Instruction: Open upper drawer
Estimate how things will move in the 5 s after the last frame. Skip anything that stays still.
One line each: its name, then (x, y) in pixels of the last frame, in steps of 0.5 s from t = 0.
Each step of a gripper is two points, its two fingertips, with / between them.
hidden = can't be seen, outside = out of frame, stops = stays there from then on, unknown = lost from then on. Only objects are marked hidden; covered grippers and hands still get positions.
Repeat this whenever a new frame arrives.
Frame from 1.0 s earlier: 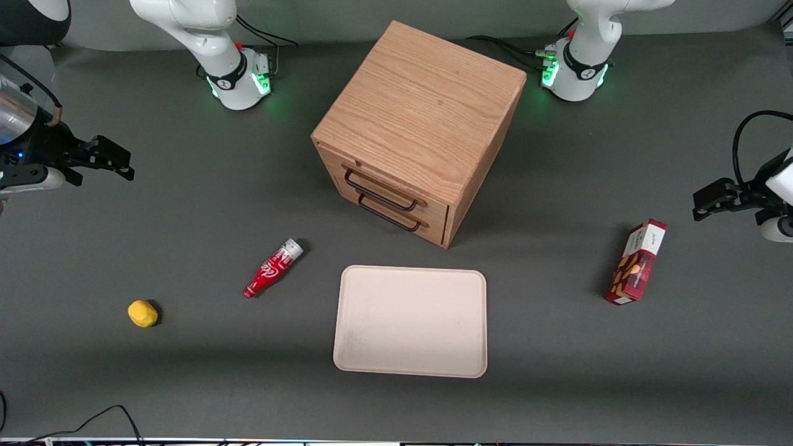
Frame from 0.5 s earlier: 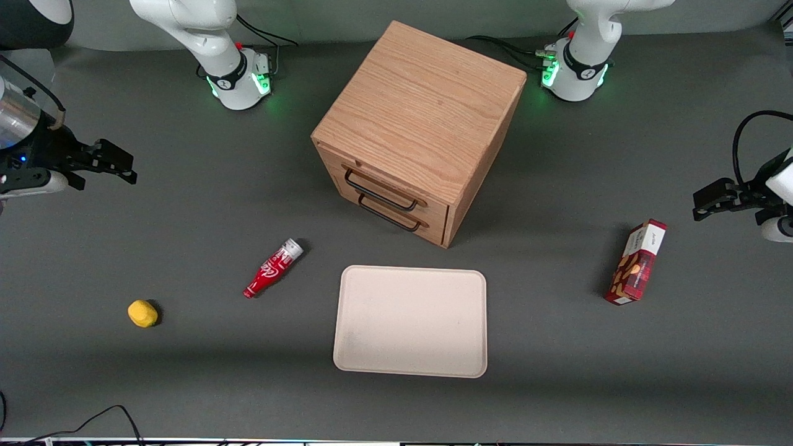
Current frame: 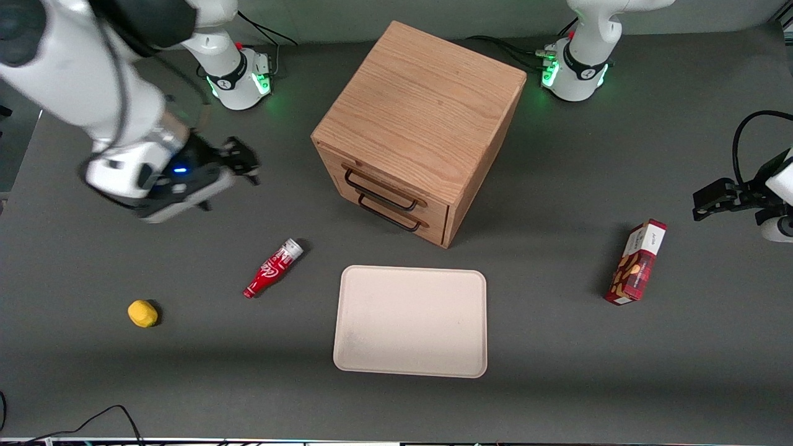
upper wooden drawer: (408, 142) (408, 142) (408, 142) (408, 142) (402, 153) (390, 174) (379, 194) (368, 212) (358, 230) stops
gripper: (214, 206)/(258, 182) (310, 220)/(343, 187) (355, 222)/(382, 188) (359, 227)/(384, 195) (357, 229)/(380, 196) (336, 252)/(358, 218) (304, 287)/(330, 254) (281, 314)/(311, 282) (272, 323)/(304, 293) (271, 326)/(303, 296) (197, 323)/(239, 293)

